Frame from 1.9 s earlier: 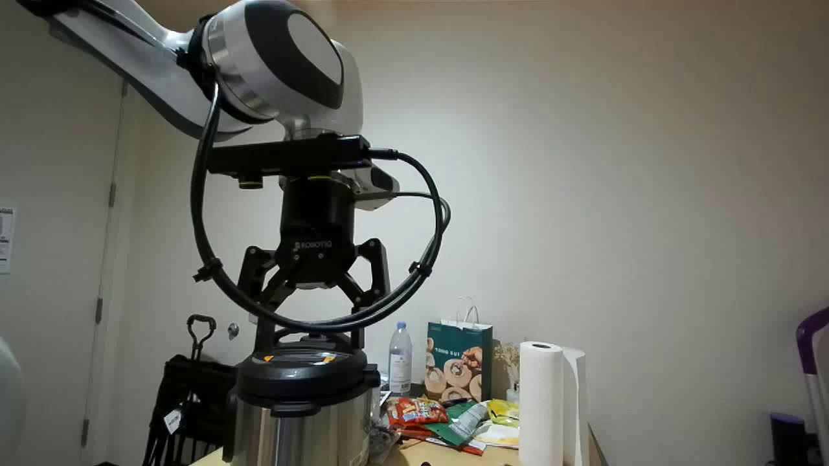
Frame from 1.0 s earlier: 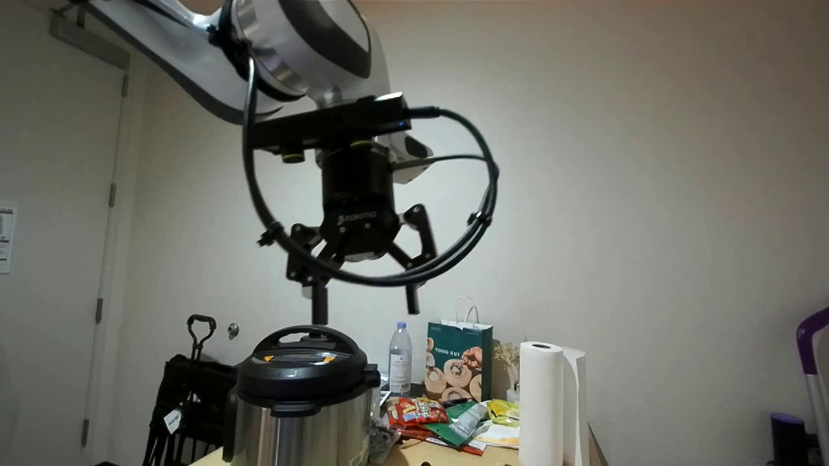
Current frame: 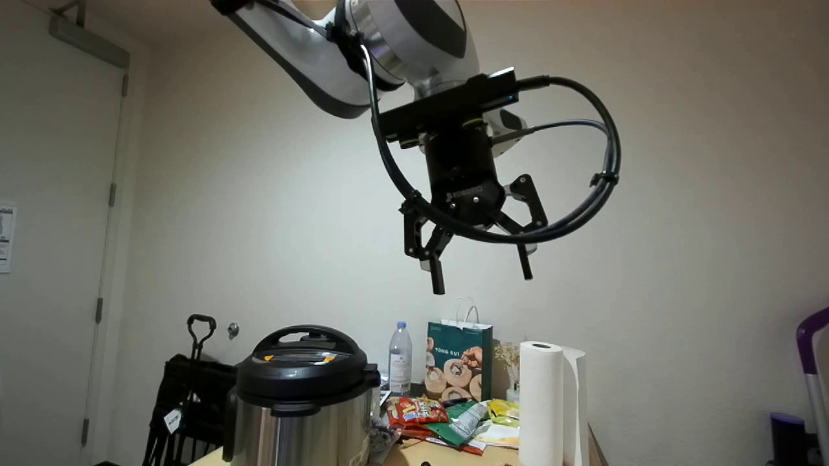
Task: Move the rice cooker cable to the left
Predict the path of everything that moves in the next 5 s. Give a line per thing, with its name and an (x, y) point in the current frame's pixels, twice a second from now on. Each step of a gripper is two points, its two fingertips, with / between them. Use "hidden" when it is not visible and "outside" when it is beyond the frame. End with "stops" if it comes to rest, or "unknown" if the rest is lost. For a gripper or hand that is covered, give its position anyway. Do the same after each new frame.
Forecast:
gripper: (525, 279)/(444, 294) (601, 364)/(511, 368) (611, 373)/(521, 376) (613, 426)/(527, 417) (634, 446)/(549, 435) (629, 465)/(552, 454) outside outside outside outside outside

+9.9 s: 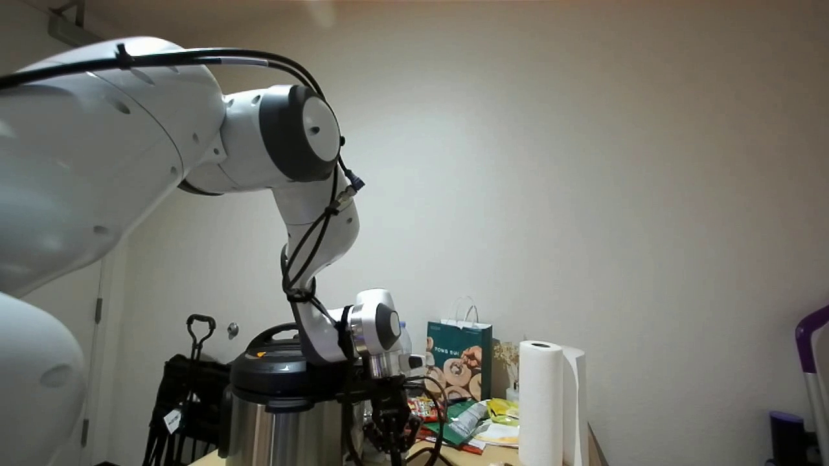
black power cable: (426, 456) (429, 458) (448, 461) hidden hidden hidden hidden hidden hidden hidden hidden
gripper: outside outside (431, 444)/(401, 445) (486, 405)/(447, 405) (503, 403)/(463, 402) (550, 432)/(511, 423) (565, 444)/(525, 433) outside outside outside outside

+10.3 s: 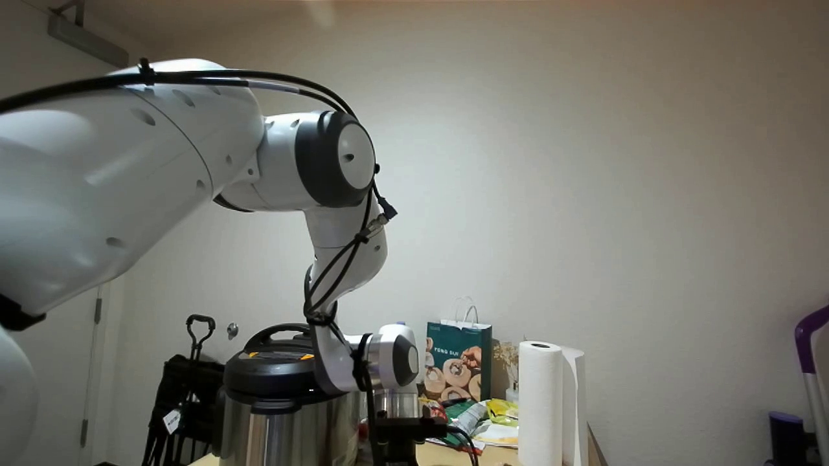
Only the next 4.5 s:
gripper: outside outside outside outside outside/(352, 465) outside outside/(378, 463) (403, 394)/(365, 383) (394, 375)/(356, 365) (415, 373)/(377, 362)

